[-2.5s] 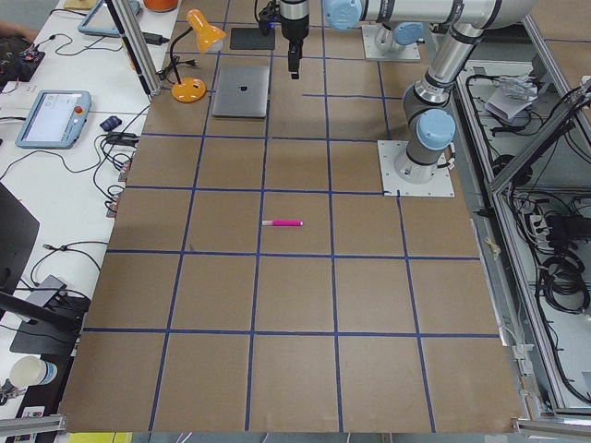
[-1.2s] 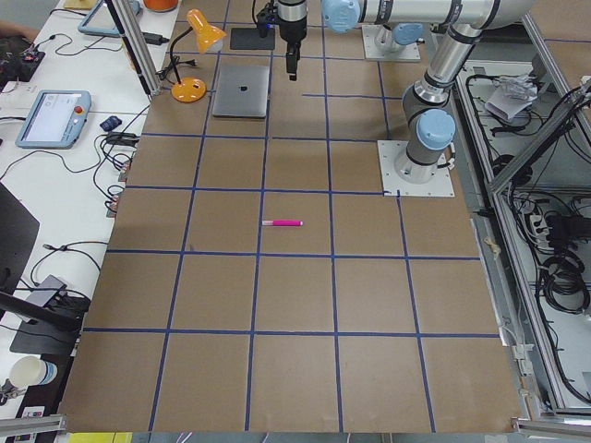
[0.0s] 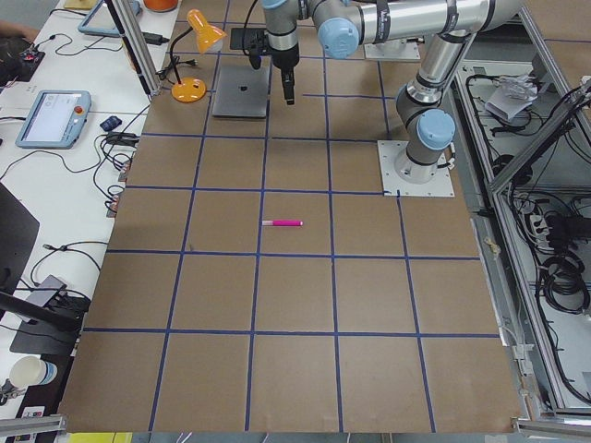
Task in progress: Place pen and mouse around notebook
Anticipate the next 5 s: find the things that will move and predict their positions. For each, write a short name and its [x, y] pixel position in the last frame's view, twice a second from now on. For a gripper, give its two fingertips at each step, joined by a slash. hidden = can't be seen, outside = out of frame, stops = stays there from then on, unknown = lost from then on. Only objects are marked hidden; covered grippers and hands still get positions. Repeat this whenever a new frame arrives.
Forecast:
white computer mouse: hidden hidden [296, 8] [296, 8] [296, 8] [296, 8] hidden hidden [250, 27] [250, 33] [250, 37]
robot's left gripper: [291, 103]/[290, 83] [285, 148]/[279, 125] [284, 187]/[279, 165] [283, 215]/[284, 194] [282, 223]/[282, 201] [283, 229]/[282, 206] [282, 226]/[282, 214] stops
robot's right gripper: outside outside [295, 8]/outside [298, 13]/[299, 4] [299, 15]/[300, 7] [299, 15]/[299, 8] [284, 0]/outside [262, 6]/outside [254, 34]/[255, 26] [254, 42]/[254, 35] [253, 42]/[254, 33]

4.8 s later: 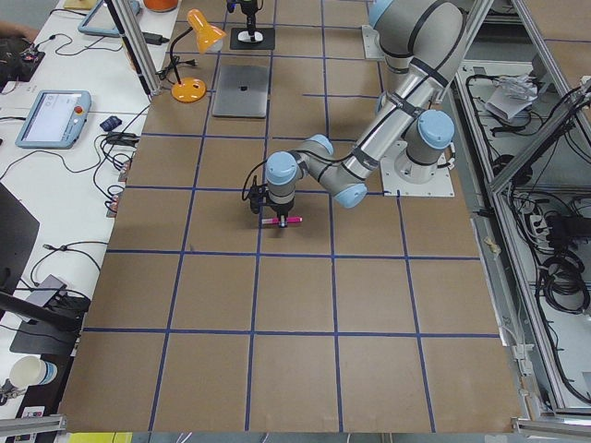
pink pen: [282, 220] [278, 207] [273, 194] [271, 171] [275, 136] [282, 108] [283, 101] [284, 93] [285, 88] [285, 91] [285, 94]
robot's left gripper: [283, 223]/[282, 219] [281, 219]/[281, 214] [277, 206]/[276, 202] [273, 176]/[271, 172] [276, 134]/[273, 130] [287, 108]/[283, 106] [296, 99]/[292, 98] [293, 95]/[289, 95] [286, 89]/[282, 88] [287, 94]/[283, 94] [288, 95]/[284, 94]
robot's right gripper: [254, 42]/[255, 35] [252, 37]/[254, 27] [264, 7]/outside outside outside outside stops

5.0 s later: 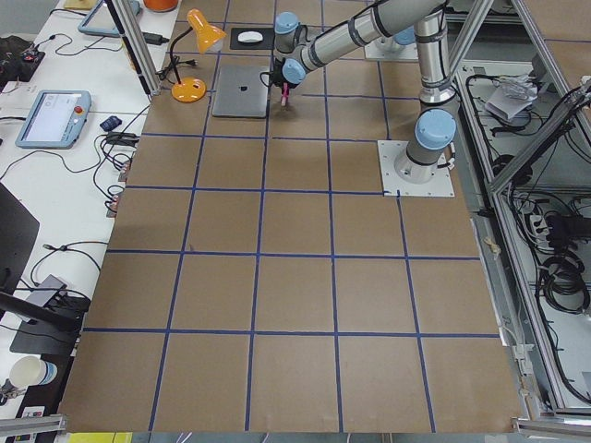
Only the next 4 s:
robot's left gripper: [288, 95]/[284, 94] [293, 94]/[279, 91] [287, 97]/[269, 88] [282, 100]/[268, 88] [284, 100]/[274, 85] [292, 100]/[286, 84] [300, 95]/[294, 77] [301, 90]/[298, 72] [303, 89]/[301, 71]

